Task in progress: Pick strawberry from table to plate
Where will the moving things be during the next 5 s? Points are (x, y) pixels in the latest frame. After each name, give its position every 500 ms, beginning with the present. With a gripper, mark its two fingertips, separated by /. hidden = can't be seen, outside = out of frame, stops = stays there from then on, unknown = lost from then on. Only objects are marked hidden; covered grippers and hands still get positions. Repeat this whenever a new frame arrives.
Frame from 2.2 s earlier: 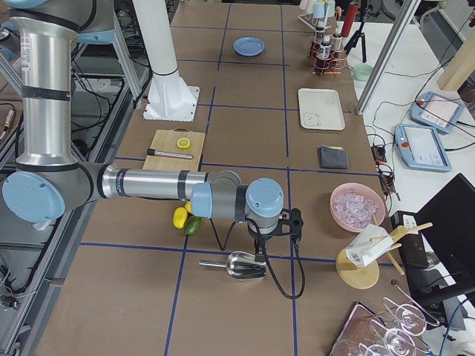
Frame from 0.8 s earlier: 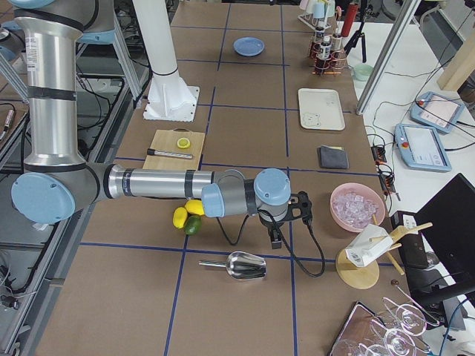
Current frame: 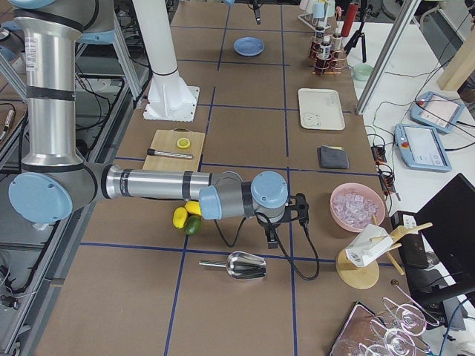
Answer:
blue plate: (249, 47) (249, 47) (249, 47) (250, 47) (253, 45) (256, 44) (258, 52) (259, 76) (257, 89) (255, 96) (252, 104)
robot's left gripper: (255, 24)/(256, 28) (251, 33)/(253, 37) (249, 38)/(250, 41) (249, 41)/(249, 41) (247, 38)/(247, 38) (248, 34)/(248, 34) (256, 46)/(256, 46) (254, 70)/(254, 70) (246, 87)/(246, 88) (244, 87)/(245, 89) (247, 75)/(252, 79)
robot's right gripper: (270, 213)/(272, 240) (271, 211)/(274, 237) (272, 210)/(273, 237) (272, 210)/(274, 236) (272, 206)/(274, 232) (274, 190)/(274, 214) (276, 171)/(276, 192) (274, 166)/(274, 185) (272, 166)/(272, 185) (270, 169)/(269, 188) (258, 178)/(259, 197)

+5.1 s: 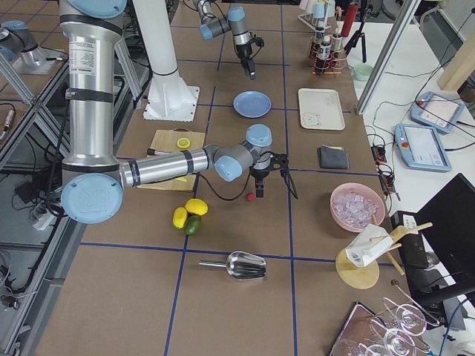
red strawberry: (250, 197) (250, 197) (250, 197) (251, 193) (252, 184) (254, 176) (254, 145) (255, 113) (254, 97) (251, 102) (251, 103)
robot's left gripper: (248, 74)/(253, 77) (252, 69)/(257, 73) (253, 69)/(257, 73) (252, 69)/(257, 73) (252, 69)/(257, 73) (262, 57)/(267, 61) (273, 40)/(276, 46) (279, 20)/(278, 29) (286, 1)/(282, 11) stops
robot's right gripper: (257, 179)/(258, 197) (253, 184)/(253, 202) (252, 188)/(253, 202) (252, 189)/(252, 201) (252, 192)/(252, 197) (256, 172)/(257, 178) (270, 126)/(270, 131) (262, 96)/(262, 100) (255, 93)/(255, 97) (252, 100)/(252, 104) (253, 102)/(253, 105)

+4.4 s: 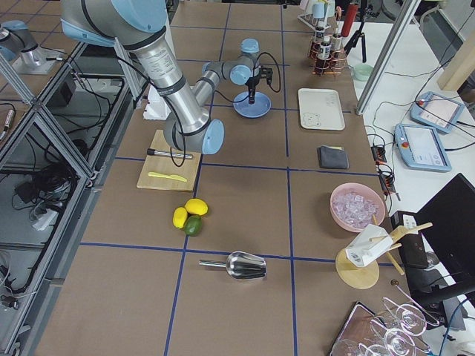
robot's left gripper: outside/(283, 9) outside/(283, 9) outside/(283, 9) outside/(283, 9) outside/(283, 9) outside/(280, 3) outside outside stops
robot's right gripper: (253, 99)/(252, 103) (253, 102)/(253, 105) (253, 100)/(252, 106) (254, 93)/(252, 105) (257, 89)/(258, 101) (269, 110)/(274, 124) (273, 163)/(281, 184) (268, 195)/(273, 220) (255, 223)/(258, 250) (254, 232)/(256, 260) (259, 230)/(261, 257)

